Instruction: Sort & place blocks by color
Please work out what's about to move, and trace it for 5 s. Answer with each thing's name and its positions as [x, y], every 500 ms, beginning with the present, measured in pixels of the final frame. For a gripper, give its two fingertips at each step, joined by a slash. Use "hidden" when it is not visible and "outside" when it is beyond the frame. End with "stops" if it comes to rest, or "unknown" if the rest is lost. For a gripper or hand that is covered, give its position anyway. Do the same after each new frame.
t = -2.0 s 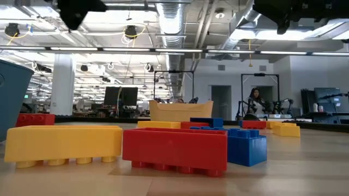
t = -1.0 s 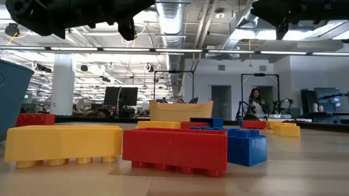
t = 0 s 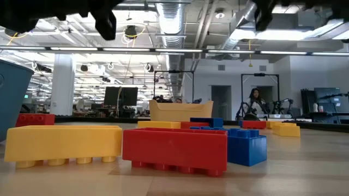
long yellow brick: [159, 127] [159, 127] [159, 127] [159, 127] [159, 127] [159, 127] [159, 127] [153, 98] [148, 69] [165, 56] [188, 80]
blue brick: [207, 124] [207, 124] [207, 124] [207, 124] [207, 124] [207, 124] [207, 124] [211, 124] [215, 124] stops
robot's right gripper: outside outside [181, 6]/[185, 24] [156, 26]/[164, 44] [148, 83]/[160, 89] [149, 89]/[161, 95] [148, 113]/[161, 115] [152, 129]/[163, 128] [132, 94]/[138, 98] [165, 48]/[167, 55] [186, 78]/[190, 82]

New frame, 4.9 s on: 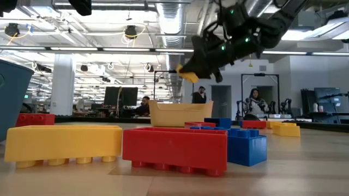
long yellow brick: [187, 73] [190, 104] hidden hidden hidden hidden hidden hidden hidden hidden hidden
robot's left gripper: outside outside outside outside outside outside outside outside [97, 45]/[97, 37] [44, 85]/[43, 84] [29, 103]/[23, 103]
robot's right gripper: [182, 72]/[187, 76] [186, 79]/[194, 86] [187, 38]/[191, 50] outside/[212, 6] outside outside outside/[243, 2] outside outside outside outside

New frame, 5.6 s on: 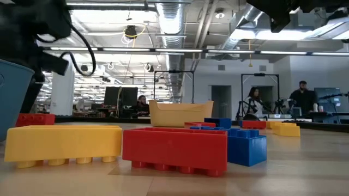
blue brick: hidden hidden hidden [58, 69] [68, 13] hidden hidden hidden hidden hidden hidden
robot's left gripper: [26, 114]/[16, 118] [19, 127]/[7, 131] [34, 124]/[31, 126] [50, 89]/[48, 88] outside outside [56, 10]/outside outside outside outside outside
robot's right gripper: outside/[247, 1] outside/[247, 3] outside/[247, 3] outside/[247, 2] outside outside outside outside [243, 4]/[237, 23] [226, 34]/[228, 48] [232, 49]/[238, 61]

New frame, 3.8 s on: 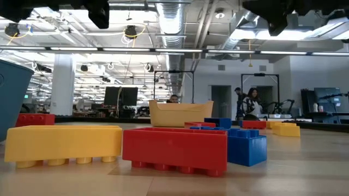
robot's right gripper: outside/[242, 8] [230, 22]/[230, 37] [226, 41]/[230, 53] [235, 52]/[242, 67] [256, 95]/[269, 102] [249, 104]/[259, 105] [248, 104]/[257, 106] [244, 112]/[252, 114] [242, 118]/[248, 120] [240, 96]/[241, 99] [246, 114]/[247, 114]

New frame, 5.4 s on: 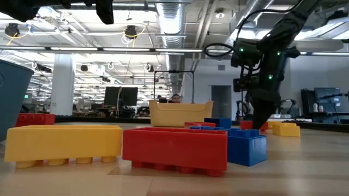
red brick: [254, 126] [264, 95] [274, 64] hidden hidden hidden hidden hidden hidden hidden hidden
robot's left gripper: outside outside outside outside outside outside outside outside [141, 1]/outside [144, 28]/[144, 25] [142, 36]/[142, 33]
robot's right gripper: [253, 132]/[254, 128] [257, 121]/[257, 121] [292, 59]/[286, 65] outside outside [253, 11]/[246, 28] [241, 23]/[236, 37] [234, 27]/[231, 44] [217, 36]/[214, 50] [209, 36]/[203, 49] [201, 53]/[193, 65]

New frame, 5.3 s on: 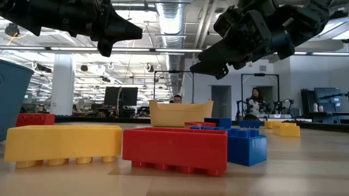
robot's left gripper: [142, 35]/[142, 32] [150, 49]/[150, 46] [155, 42]/[155, 39] [155, 42]/[155, 38] [155, 42]/[155, 38] [155, 42]/[155, 38] [155, 43]/[155, 35] [154, 47]/[153, 37] [139, 63]/[140, 56] [163, 61]/[162, 50] [214, 51]/[216, 36]
robot's right gripper: [199, 56]/[192, 69] [199, 55]/[192, 68] [201, 53]/[193, 67] [197, 49]/[191, 64] [197, 49]/[191, 64] [197, 49]/[191, 64] [197, 49]/[191, 64] [220, 8]/[206, 30] outside/[223, 9] outside outside

